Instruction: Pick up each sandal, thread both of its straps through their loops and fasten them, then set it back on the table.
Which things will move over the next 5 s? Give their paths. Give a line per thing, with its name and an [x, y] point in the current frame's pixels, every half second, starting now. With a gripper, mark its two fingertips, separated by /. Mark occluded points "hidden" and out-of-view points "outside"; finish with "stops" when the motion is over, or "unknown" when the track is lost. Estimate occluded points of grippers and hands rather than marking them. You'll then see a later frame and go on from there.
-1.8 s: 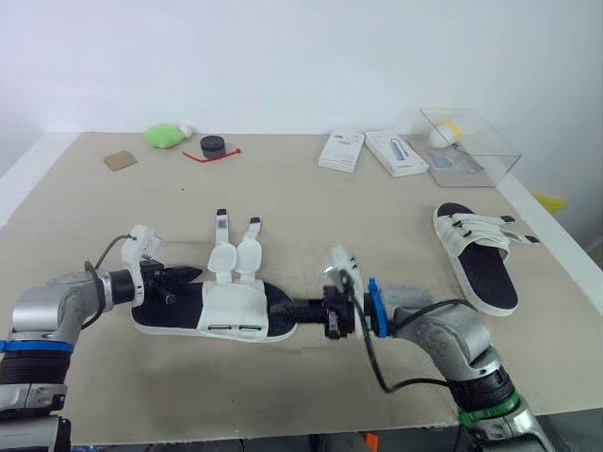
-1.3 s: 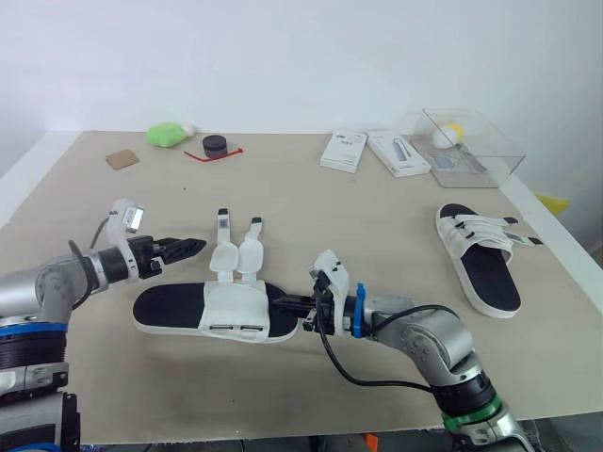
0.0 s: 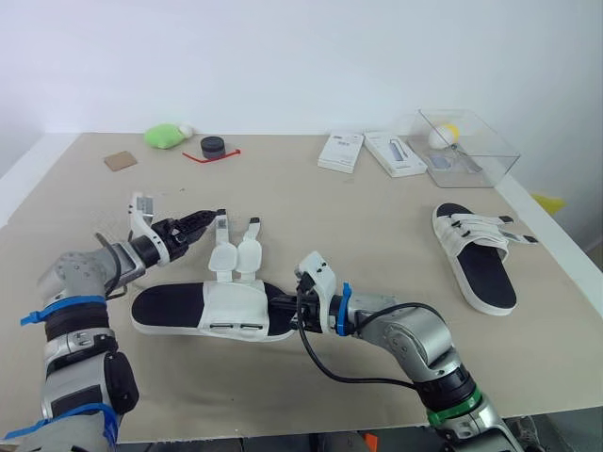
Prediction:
left gripper: [218, 213]/[216, 216] [233, 224]/[222, 248] [230, 229]/[227, 233] [247, 262]/[239, 260] [249, 289]/[244, 279] [240, 298]/[248, 284] [232, 289]/[229, 256] [220, 281]/[202, 242] [219, 294]/[204, 274] [252, 327]/[238, 302] [270, 332]/[258, 308]

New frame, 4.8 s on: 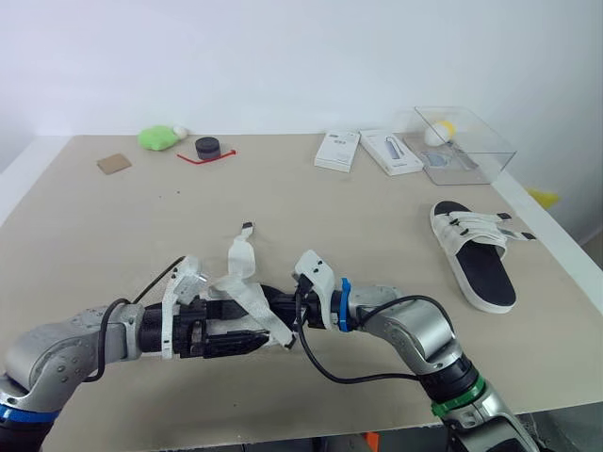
left gripper: [270, 337]/[256, 308] [269, 325]/[260, 309] [267, 313]/[263, 310] [212, 283]/[209, 280] [210, 298]/[206, 287] [225, 302]/[219, 282] [245, 316]/[238, 298] [237, 304]/[235, 301] [225, 303]/[222, 299] [226, 313]/[224, 309] [226, 315]/[223, 311]

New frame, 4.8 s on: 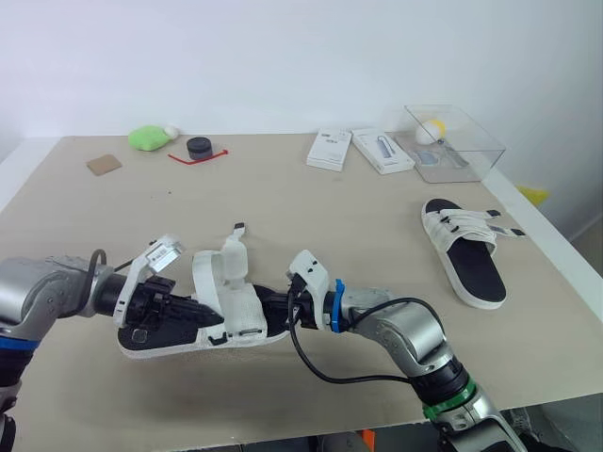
left gripper: [225, 321]/[222, 317] [227, 310]/[224, 306] [225, 318]/[222, 315] [226, 333]/[223, 327] [229, 347]/[224, 331] [231, 341]/[225, 322] [233, 331]/[226, 310] [224, 363]/[216, 333] [209, 425]/[198, 380] [223, 394]/[210, 350] [201, 391]/[203, 341]

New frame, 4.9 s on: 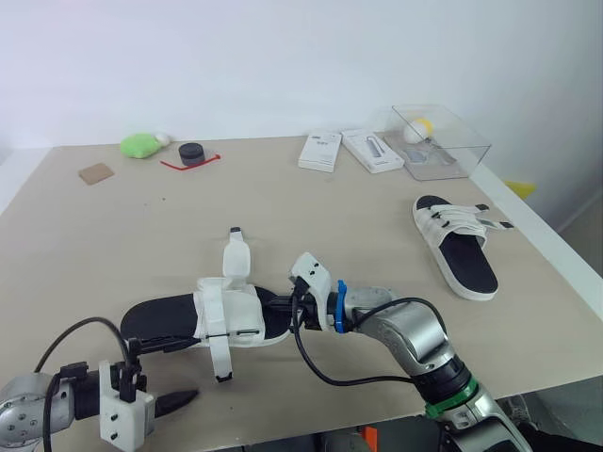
left gripper: [199, 392]/[201, 340] [209, 387]/[212, 347] [215, 374]/[219, 334] [222, 377]/[227, 337] [229, 391]/[236, 351] [239, 386]/[242, 379] [239, 356]/[251, 343] [232, 275]/[229, 273] [223, 262]/[220, 260] [215, 271]/[211, 269] [224, 267]/[220, 266]

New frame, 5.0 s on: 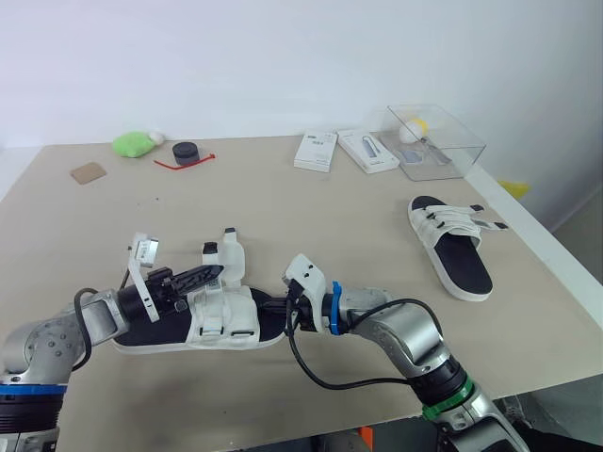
left gripper: [224, 267]/[220, 266] [220, 273]/[216, 270] [217, 278]/[208, 269] [216, 284]/[199, 267] [216, 271]/[203, 257] [218, 245]/[214, 242] [229, 238]/[225, 237] [240, 232]/[236, 231] [251, 233]/[246, 231] [256, 267]/[251, 251] [243, 303]/[246, 259]

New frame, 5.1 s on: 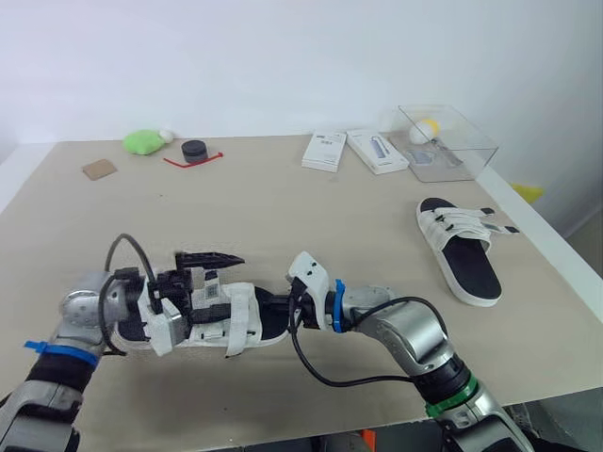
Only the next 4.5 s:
white sandal with black insole: [204, 315] [204, 315] [204, 315] [205, 308] stops
left gripper: [240, 310]/[245, 261] [188, 250]/[162, 213] [172, 358]/[164, 323] [224, 371]/[213, 332] [245, 355]/[240, 343] [251, 294]/[247, 291] [252, 297]/[249, 294] [247, 288]/[243, 285] [244, 302]/[240, 299] [250, 304]/[246, 301]

